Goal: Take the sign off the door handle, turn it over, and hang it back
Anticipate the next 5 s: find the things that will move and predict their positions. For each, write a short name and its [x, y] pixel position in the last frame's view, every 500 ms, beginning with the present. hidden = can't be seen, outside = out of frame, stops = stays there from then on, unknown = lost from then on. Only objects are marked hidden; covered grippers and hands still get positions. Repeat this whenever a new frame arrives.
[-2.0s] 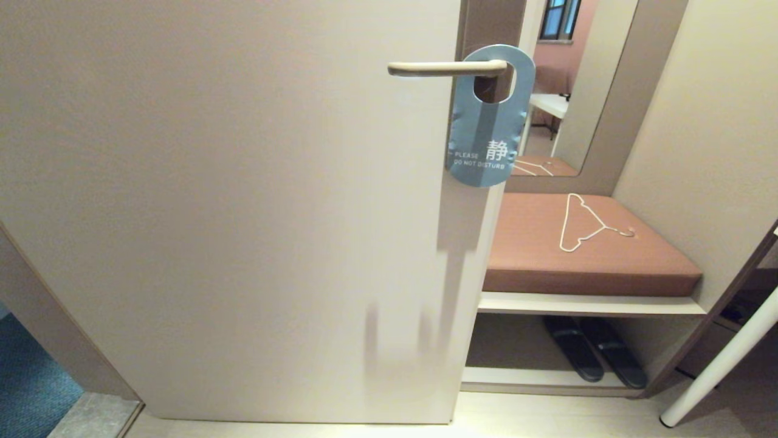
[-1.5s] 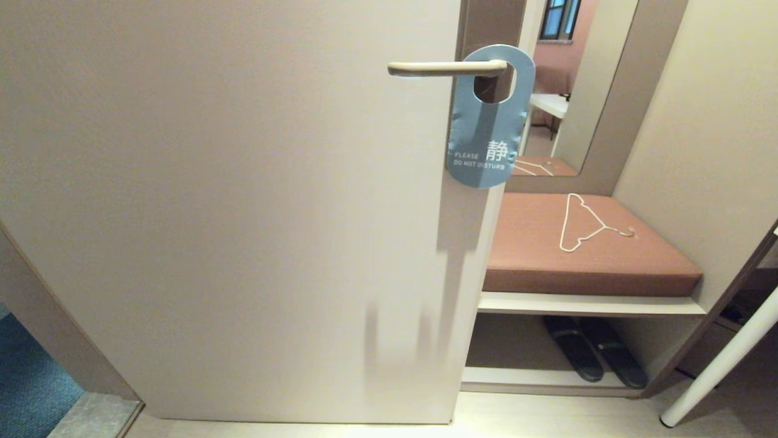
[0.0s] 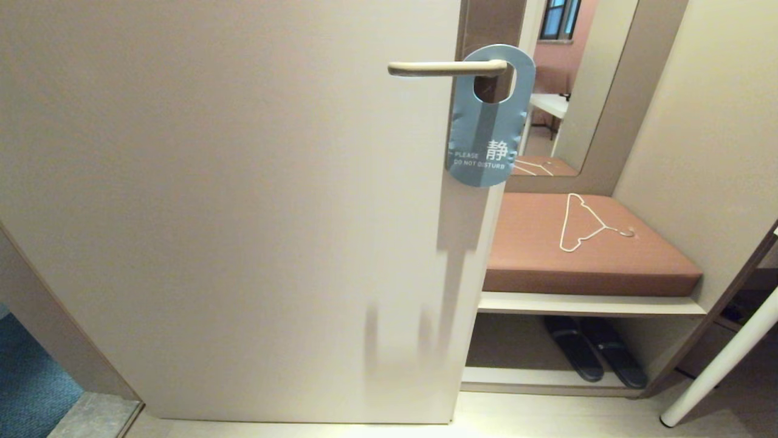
robot's right gripper: outside outside outside outside [736, 226] [710, 187] [672, 157] [624, 162] [596, 163] [559, 160] [545, 160]

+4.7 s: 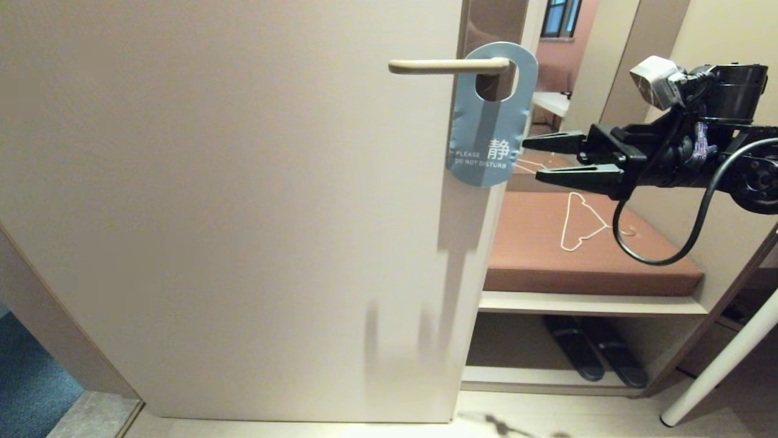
robot's right gripper: [551, 158] [542, 163] [523, 163] [510, 159] [507, 161] [507, 153] [506, 153] [506, 152] [504, 147] stops

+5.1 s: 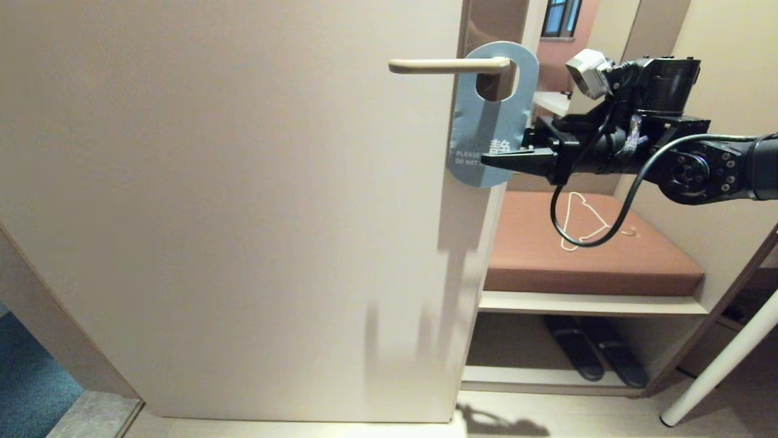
blue do-not-disturb sign: [491, 116] [494, 118] [497, 114] [500, 112] [494, 105] [485, 101] [474, 96] [464, 96] [452, 102] [438, 105] [427, 106]
robot's right gripper: [499, 146] [499, 145] [501, 143] [506, 139] [498, 138] [488, 128] [483, 116] [471, 119] [459, 124] [448, 125] [435, 127]

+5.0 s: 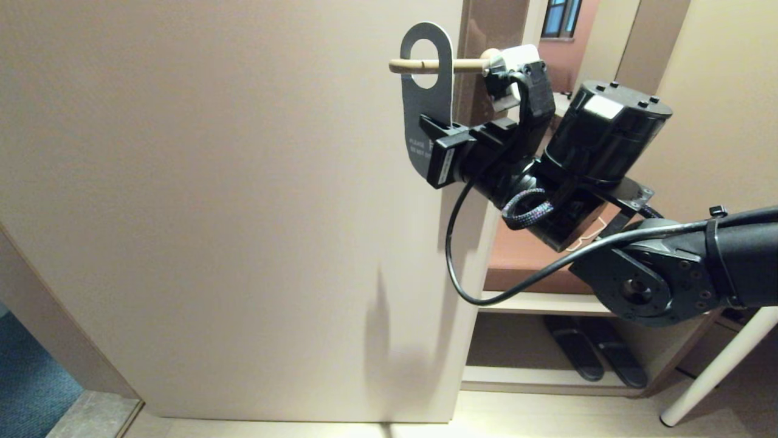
blue do-not-disturb sign: [427, 106] [398, 108] [390, 118] [408, 141] [425, 163] [447, 187] [472, 211] [491, 226] [488, 205] [483, 188] [481, 172]
robot's left gripper: outside outside outside outside outside outside outside outside outside [138, 362] [288, 324]
robot's right gripper: [435, 127] [409, 126] [401, 136] [401, 166] [444, 181] [467, 203] [491, 227] [519, 251] [513, 226] [510, 215] [508, 206]

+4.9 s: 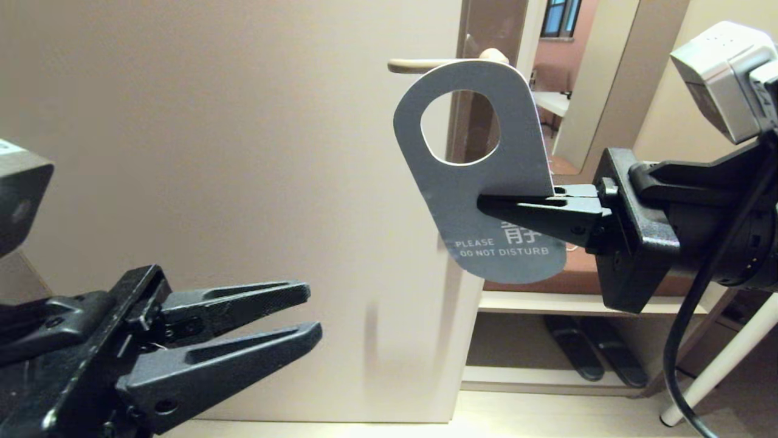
blue do-not-disturb sign: [481, 174] [479, 166] [478, 161] [472, 141] [466, 121] [465, 119] [461, 124] [463, 151] [464, 160] [464, 167] [463, 171]
robot's left gripper: [269, 324] [308, 308] [348, 290] [385, 248] [396, 247] [409, 211] [439, 233] [443, 257] [448, 266] [454, 275] [454, 291]
robot's right gripper: [509, 204] [507, 196] [512, 201] [509, 195] [498, 138] [492, 149] [493, 146] [501, 178] [505, 182] [501, 188] [505, 198]

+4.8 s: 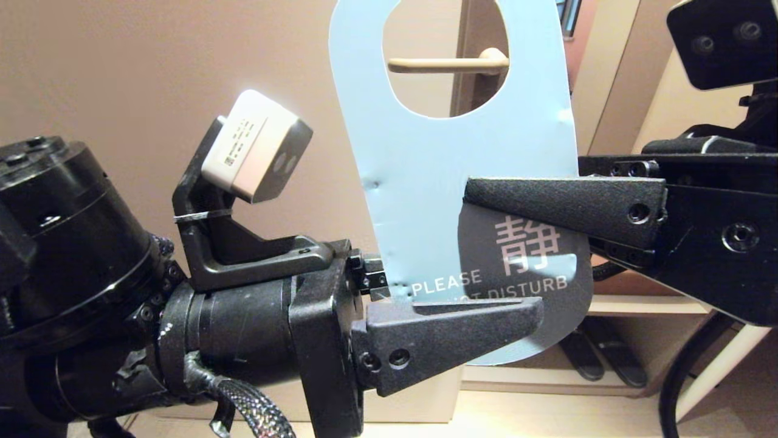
blue do-not-disturb sign: [463, 172] [463, 171] [462, 170] [447, 206] [361, 236] [305, 222] [270, 198] [246, 195] [233, 216] [226, 224] [222, 223]
robot's left gripper: [454, 289] [459, 296] [468, 305] [461, 344] [378, 399] [341, 356] [297, 289] [263, 261] [247, 276] [236, 287] [235, 286]
robot's right gripper: [503, 195] [504, 203] [519, 215] [541, 238] [549, 219] [555, 215] [557, 231] [575, 260] [656, 235] [736, 307] outside

